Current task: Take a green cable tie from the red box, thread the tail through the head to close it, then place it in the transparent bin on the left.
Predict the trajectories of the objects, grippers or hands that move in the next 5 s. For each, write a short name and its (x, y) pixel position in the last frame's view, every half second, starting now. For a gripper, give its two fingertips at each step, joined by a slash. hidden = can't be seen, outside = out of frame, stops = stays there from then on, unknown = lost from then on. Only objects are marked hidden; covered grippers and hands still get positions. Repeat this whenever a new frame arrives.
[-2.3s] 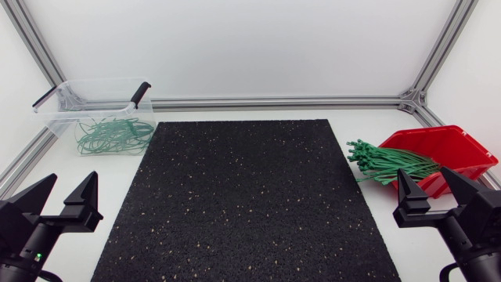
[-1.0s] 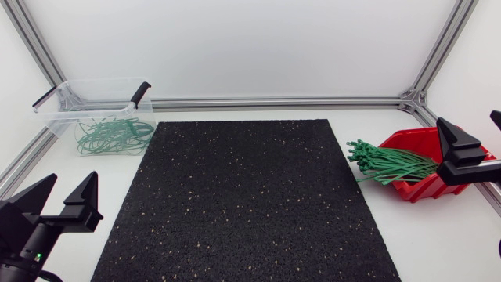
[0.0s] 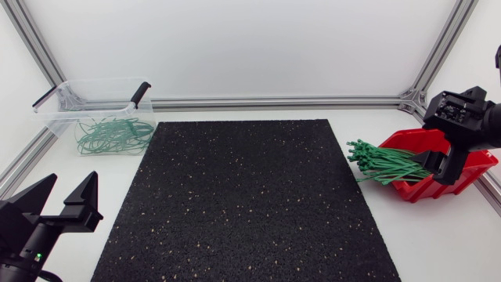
green cable tie: (410, 172) (410, 172) (410, 172) (414, 177) (415, 179) (416, 178) (418, 177) (420, 176) (427, 172) (434, 132) (395, 155)
robot's right gripper: (407, 161)/(422, 128) (408, 187)/(407, 153) (394, 204)/(390, 173) (404, 223)/(397, 192) (406, 215)/(399, 182) (402, 196)/(399, 183) (404, 196)/(402, 185) (403, 189)/(403, 185) (413, 169)/(413, 169) (424, 102)/(424, 102) (380, 136)/(380, 136)

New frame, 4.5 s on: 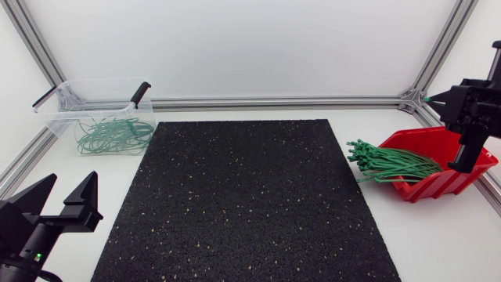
green cable tie: (434, 132) (395, 155) (342, 191) (296, 218) (278, 210) (271, 197) (265, 183) (259, 166) (254, 143) (251, 134) (251, 141)
robot's left gripper: (58, 176)/(101, 174) (58, 176)/(101, 174) (59, 176)/(102, 174) (70, 176)/(111, 177) (89, 179)/(127, 185) (101, 169)/(133, 174) (106, 150)/(139, 153) (144, 139)/(186, 151) (168, 113)/(225, 139) (203, 126)/(258, 154) (234, 120)/(287, 147)
robot's right gripper: (424, 102)/(424, 102) (380, 136)/(380, 136) (316, 189)/(316, 189) (288, 180)/(288, 180) (272, 162)/(272, 162) (271, 148)/(271, 148) (266, 113)/(266, 113) (267, 123)/(267, 123) (263, 92)/(263, 92) (260, 86)/(260, 86) (261, 106)/(261, 106)

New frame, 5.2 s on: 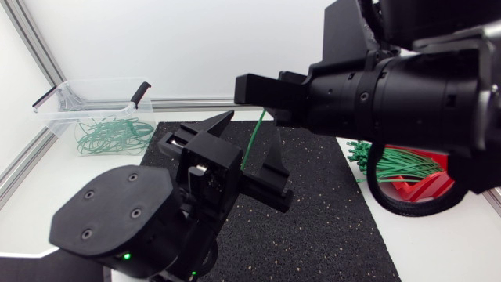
green cable tie: (252, 143) (251, 145) (249, 145) (249, 144) (244, 147) (238, 157) (229, 173) (223, 192) (222, 196) (233, 204) (243, 204)
robot's left gripper: (234, 114)/(281, 134) (247, 112)/(265, 119) (252, 116)/(263, 120) (260, 118)/(263, 119) (258, 116)/(258, 117) (255, 112)/(255, 112) (246, 129)/(246, 129) (237, 155)/(237, 155) (234, 159)/(234, 159) (249, 165)/(249, 165) (259, 164)/(259, 164)
robot's right gripper: (262, 105)/(262, 105) (263, 107)/(263, 107) (261, 108)/(261, 108) (259, 108)/(259, 108) (252, 107)/(252, 107) (238, 88)/(269, 97) (272, 84)/(298, 94) (275, 111)/(295, 105) (270, 161)/(279, 141) (250, 199)/(252, 167) (240, 206)/(240, 179)

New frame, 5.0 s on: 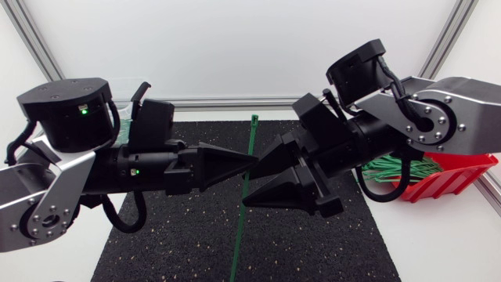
green cable tie: (243, 204) (246, 203) (246, 206) (245, 209) (245, 212) stops
robot's left gripper: (259, 164)/(259, 164) (261, 163)/(261, 164) (255, 159)/(256, 159) (241, 150)/(247, 154) (239, 151)/(247, 164) (239, 152)/(247, 169) (241, 157)/(249, 173) (242, 152)/(249, 164) (241, 148)/(247, 157) (242, 149)/(245, 154) (246, 152)/(249, 156)
robot's right gripper: (240, 206)/(240, 179) (238, 197)/(238, 186) (238, 193)/(238, 193) (239, 193)/(239, 193) (237, 201)/(237, 201) (237, 207)/(237, 207) stops

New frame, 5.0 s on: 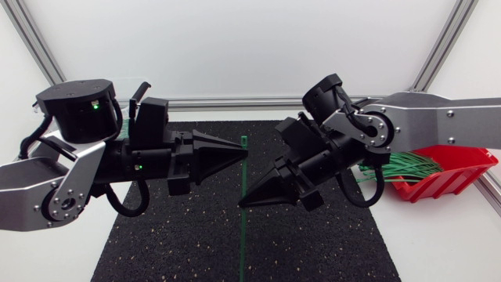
green cable tie: (243, 214) (243, 215) (235, 208) (217, 191) (210, 186) (207, 191) (206, 194) (200, 194) (194, 195) stops
robot's left gripper: (246, 152)/(249, 156) (247, 153)/(248, 154) (239, 137)/(239, 137) (216, 117)/(216, 117) (208, 116)/(208, 115) (203, 116)/(203, 115) (202, 118)/(202, 118) (202, 123)/(202, 123) (195, 115)/(195, 115) (193, 117)/(193, 117) (198, 122)/(198, 122)
robot's right gripper: (237, 206)/(237, 206) (237, 207)/(237, 207) (241, 209)/(242, 193) (274, 220)/(280, 190) (286, 247)/(288, 210) (285, 228)/(281, 184) (270, 202)/(264, 158) (251, 181)/(237, 147) (224, 207)/(201, 188) (198, 231)/(175, 220) (205, 251)/(184, 242)

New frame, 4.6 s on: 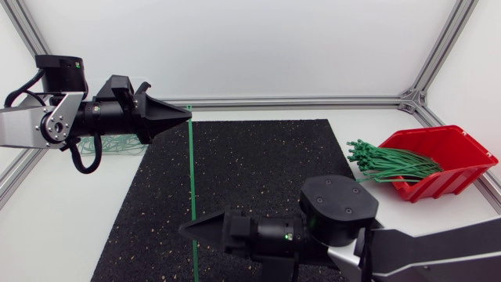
green cable tie: (193, 196) (196, 198) (198, 200) (201, 201) (204, 192) (209, 185) (214, 206) (221, 215) (230, 207) (238, 205) (245, 205)
robot's left gripper: (193, 117)/(193, 117) (199, 123)/(199, 123) (200, 124)/(200, 124) (202, 126)/(202, 126) (202, 124)/(202, 124) (207, 128)/(207, 128) (213, 144)/(213, 144) (224, 162)/(224, 162) (228, 171)/(228, 171) (230, 176)/(230, 177) (235, 174)/(235, 174)
robot's right gripper: (199, 237)/(176, 227) (205, 253)/(185, 244) (202, 254)/(196, 251) (198, 261)/(195, 260) (190, 238)/(190, 238) (206, 230)/(206, 230) (202, 248)/(202, 248) (210, 247)/(210, 247) (215, 206)/(215, 206) (232, 188)/(232, 188) (234, 187)/(234, 187)

